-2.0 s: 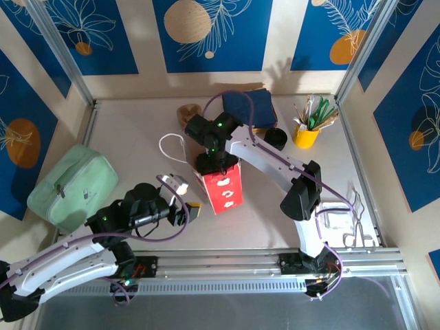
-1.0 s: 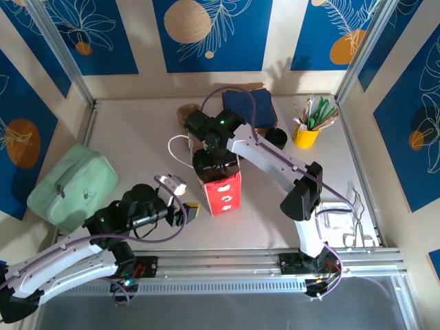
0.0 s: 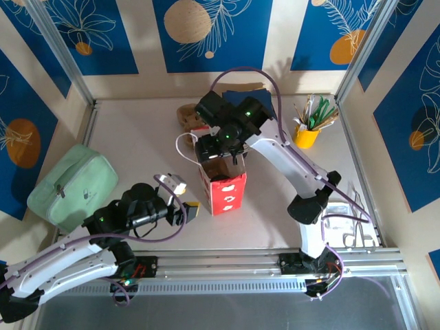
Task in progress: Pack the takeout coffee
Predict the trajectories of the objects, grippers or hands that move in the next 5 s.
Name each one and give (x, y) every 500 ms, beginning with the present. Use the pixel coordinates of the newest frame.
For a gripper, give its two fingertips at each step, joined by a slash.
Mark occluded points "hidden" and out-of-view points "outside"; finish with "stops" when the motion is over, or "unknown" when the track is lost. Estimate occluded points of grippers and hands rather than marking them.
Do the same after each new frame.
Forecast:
green straw: (312, 125) (312, 125) hidden hidden (312, 125) (312, 125) (312, 125) (312, 125) (294, 123) (271, 120) (249, 118)
robot's left gripper: (185, 190)/(199, 203) (186, 189)/(200, 202) (176, 181)/(194, 193) (157, 175)/(179, 182) (154, 178)/(177, 183) (151, 179)/(174, 183) (149, 179)/(172, 183) (150, 180)/(174, 184) stops
robot's right gripper: (205, 157)/(226, 151) (210, 145)/(232, 138) (258, 118)/(284, 116) (300, 114)/(324, 120) (299, 115)/(320, 121) (305, 119)/(320, 123) (311, 121)/(319, 123) (314, 122)/(317, 123) (324, 111)/(326, 112) (313, 103)/(315, 103) (272, 114)/(273, 114)

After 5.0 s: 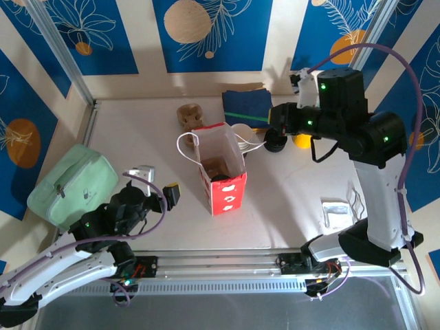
green straw: (249, 118) (234, 141) (221, 157) (210, 169) (209, 173) stops
robot's left gripper: (152, 180)/(176, 184) (152, 180)/(176, 185) (152, 181)/(176, 185) (161, 174)/(183, 180) (173, 172)/(194, 181) (175, 171)/(195, 181) (174, 168)/(196, 178) (175, 165)/(197, 174) stops
robot's right gripper: (271, 115)/(272, 115) (244, 139)/(246, 139) (222, 147)/(224, 146) (208, 150)/(214, 147) (205, 139)/(216, 135) (238, 107)/(253, 104) (258, 96)/(272, 97) (255, 105)/(270, 105) (249, 112)/(264, 111) stops

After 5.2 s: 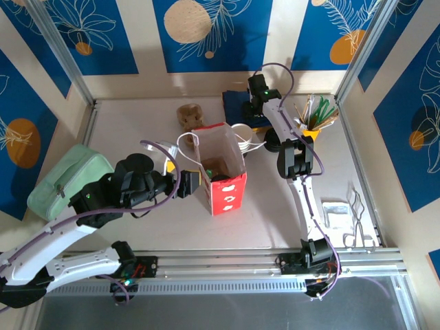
navy blue napkin: (248, 109) (250, 108) (251, 101) (252, 95) (251, 91) (248, 90) (216, 133) (210, 147) (211, 153) (214, 156) (217, 158)
robot's right gripper: (248, 114)/(261, 112) (250, 113)/(257, 112) (255, 106)/(258, 107) (259, 94)/(259, 94) (266, 74)/(266, 74) (257, 86)/(257, 86) (226, 132)/(226, 132) (221, 146)/(222, 146) (218, 152)/(219, 152) (219, 160)/(219, 159) (223, 162)/(223, 162)

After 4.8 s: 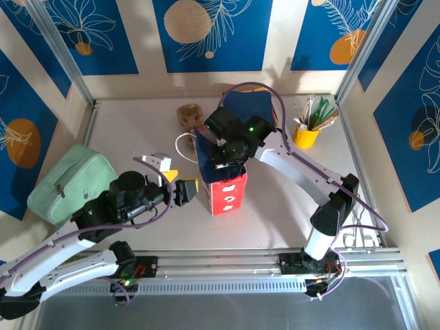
robot's left gripper: (178, 172)/(197, 179) (176, 172)/(195, 179) (174, 171)/(194, 178) (173, 170)/(193, 178) (172, 171)/(192, 178) (171, 171)/(191, 178) (169, 172)/(190, 178) stops
robot's right gripper: (221, 161)/(221, 161) (222, 162)/(222, 162) (219, 158)/(220, 158) (214, 154)/(220, 152) (209, 154)/(219, 151) (222, 132)/(237, 128) (256, 95)/(273, 95) (263, 88)/(279, 88) (254, 97)/(271, 98) (247, 109)/(263, 108) (245, 113)/(261, 111)

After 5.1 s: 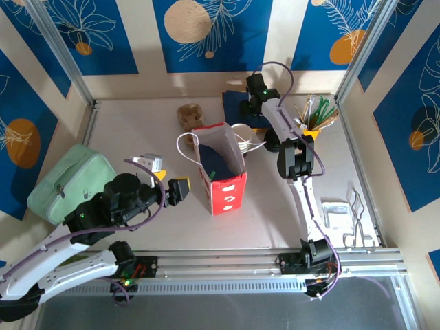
navy blue napkin: (247, 109) (247, 108) (247, 108) (247, 103) (243, 87) (233, 74) (221, 102) (209, 129) (203, 140) (207, 151) (215, 154)
robot's right gripper: (245, 113)/(260, 111) (245, 113)/(259, 112) (247, 113)/(253, 112) (249, 108)/(251, 107) (254, 81)/(255, 81) (247, 70)/(248, 70) (231, 104)/(232, 104) (217, 130)/(217, 130) (212, 137)/(213, 137) (215, 148)/(216, 148) (222, 155)/(222, 155)

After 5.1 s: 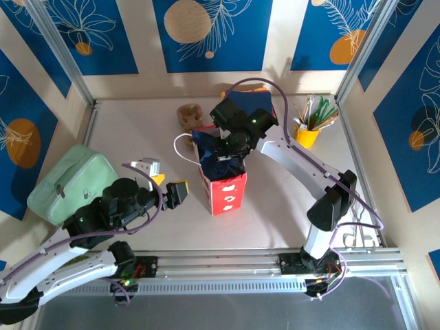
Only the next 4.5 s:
robot's left gripper: (166, 176)/(187, 181) (165, 176)/(186, 181) (165, 176)/(186, 182) (165, 176)/(186, 182) (150, 170)/(176, 175) (112, 168)/(142, 165) (118, 168)/(145, 166) (125, 163)/(150, 162) (127, 160)/(151, 160) (127, 157)/(151, 157)
robot's right gripper: (222, 155)/(223, 155) (224, 161)/(224, 161) (219, 157)/(226, 155) (212, 152)/(222, 149) (246, 142)/(262, 141) (287, 148)/(311, 154) (287, 161)/(312, 166) (282, 161)/(305, 163) (281, 156)/(304, 157) (281, 154)/(303, 155)

